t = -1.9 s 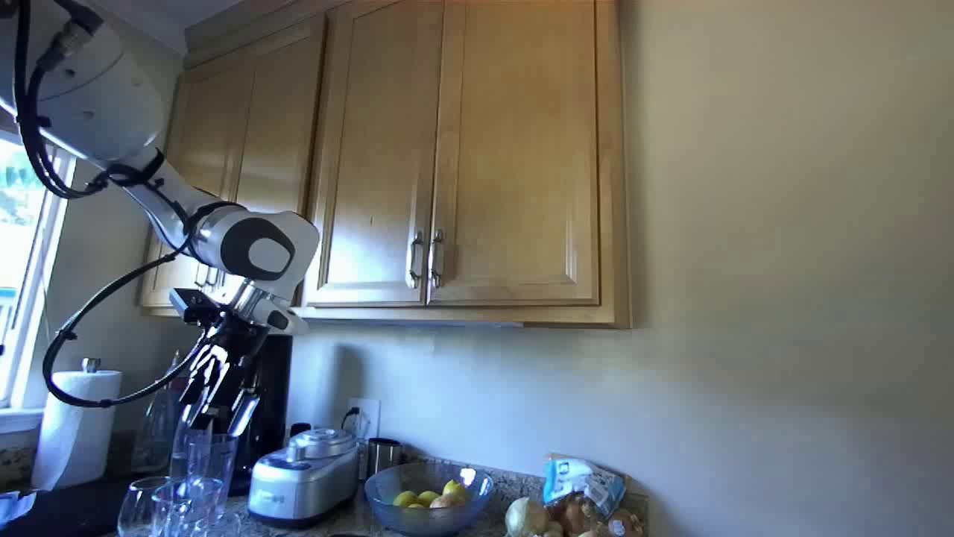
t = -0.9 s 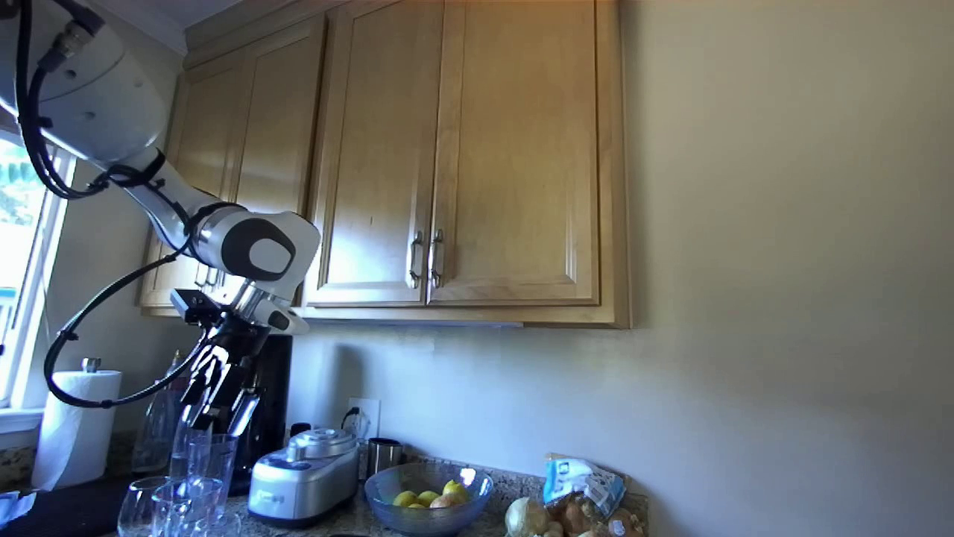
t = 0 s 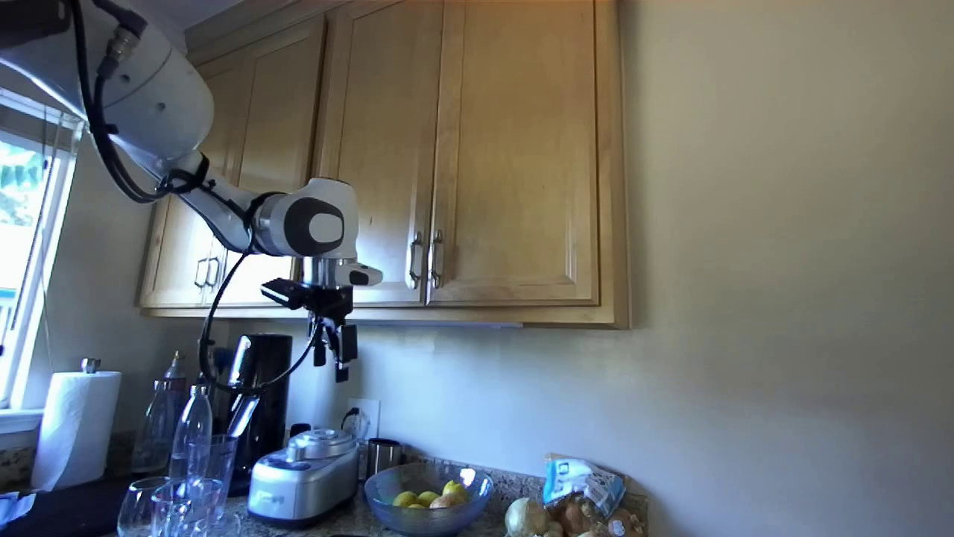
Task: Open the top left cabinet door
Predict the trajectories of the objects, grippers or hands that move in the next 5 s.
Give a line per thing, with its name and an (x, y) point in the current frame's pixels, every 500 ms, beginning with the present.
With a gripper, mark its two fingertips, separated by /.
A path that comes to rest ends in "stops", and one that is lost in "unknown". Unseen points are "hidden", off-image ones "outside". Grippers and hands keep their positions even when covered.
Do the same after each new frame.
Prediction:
wooden cabinet door: (374, 154) (374, 154) (374, 154) (374, 154) (374, 154) (374, 154) (374, 154) (373, 153) (367, 152) (343, 149) (317, 148)
gripper: (338, 383)/(318, 369) (367, 344)/(343, 335) (368, 334)/(343, 326) (385, 319)/(358, 312) (414, 280)/(382, 277) (421, 264)/(390, 263) (420, 264)/(405, 264) (417, 265)/(409, 265) (400, 261)/(392, 262) (342, 250)/(333, 251) (277, 241)/(251, 241)

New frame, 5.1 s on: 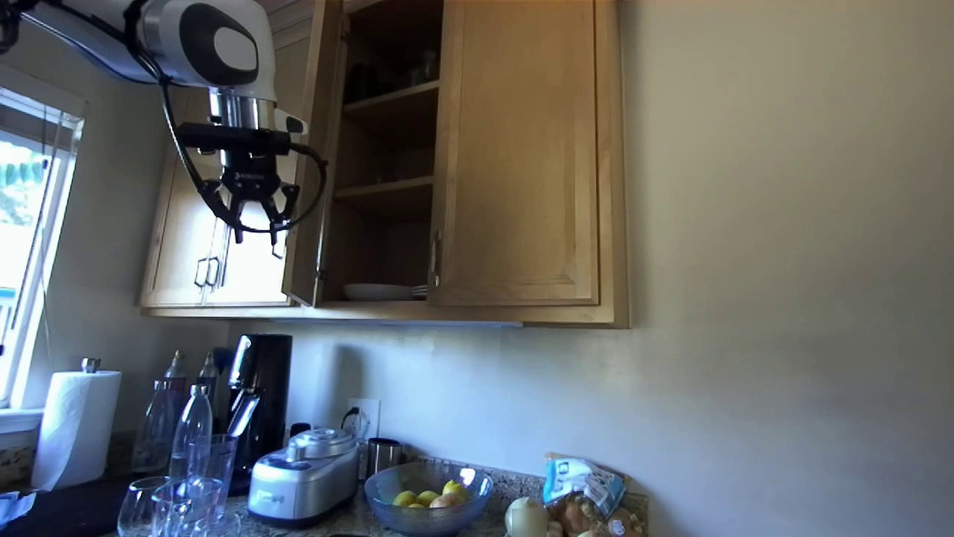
wooden cabinet door: (313, 148) (328, 148) (352, 149) (356, 150) (359, 151) (362, 151) (366, 152) (370, 152) stops
gripper: (274, 244)/(244, 243) (284, 296)/(228, 288) (308, 320)/(255, 312) (357, 310)/(313, 305) (383, 276)/(344, 275) (449, 262)/(412, 267) (453, 299)/(422, 292) (457, 302)/(428, 288) (452, 309)/(423, 289) (405, 304)/(376, 280) (344, 295)/(311, 274)

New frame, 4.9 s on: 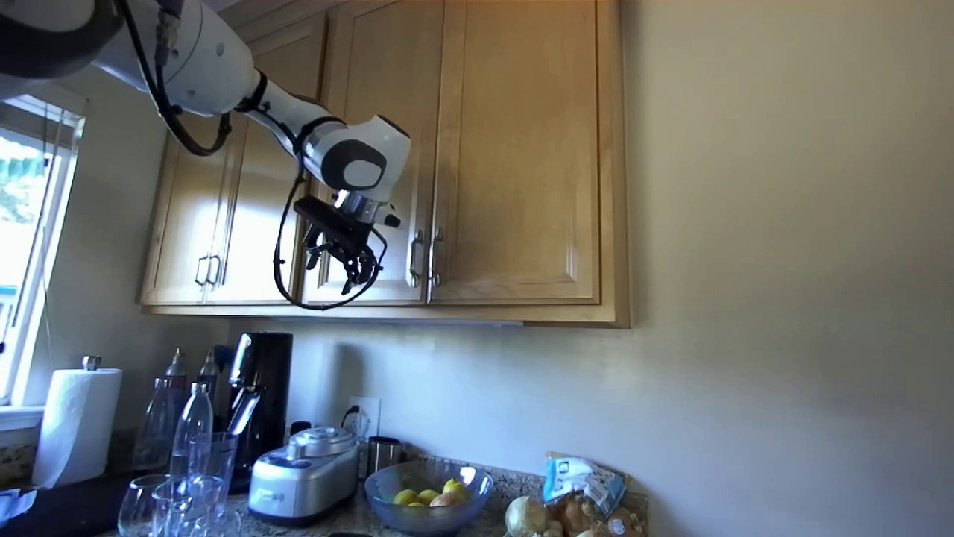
wooden cabinet door: (374, 154) (374, 154) (374, 154) (374, 154) (374, 154) (374, 154) (374, 154) (371, 152) (341, 150) (304, 148) (284, 148)
gripper: (344, 296)/(311, 274) (372, 272)/(337, 261) (403, 264)/(373, 261) (411, 255)/(381, 254) (418, 258)/(389, 257) (416, 266)/(401, 265) (416, 267)/(409, 266) (410, 265)/(404, 266) (362, 256)/(355, 257) (260, 242)/(251, 242) (221, 271)/(201, 269)

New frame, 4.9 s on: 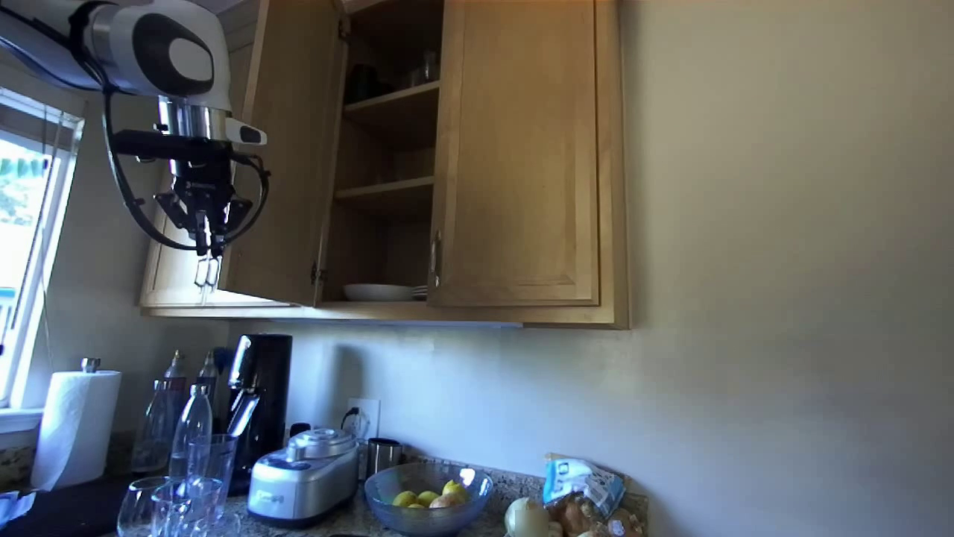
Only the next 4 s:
wooden cabinet door: (283, 148) (286, 148) (286, 148) (286, 148) (286, 148) (285, 148) (271, 148) (247, 149) (244, 150)
gripper: (218, 256)/(206, 255) (259, 307)/(220, 300) (324, 327)/(277, 318) (362, 321)/(320, 314) (370, 314)/(330, 307) (347, 303)/(308, 293) (314, 296)/(273, 283) (274, 289)/(229, 275) (304, 290)/(264, 279)

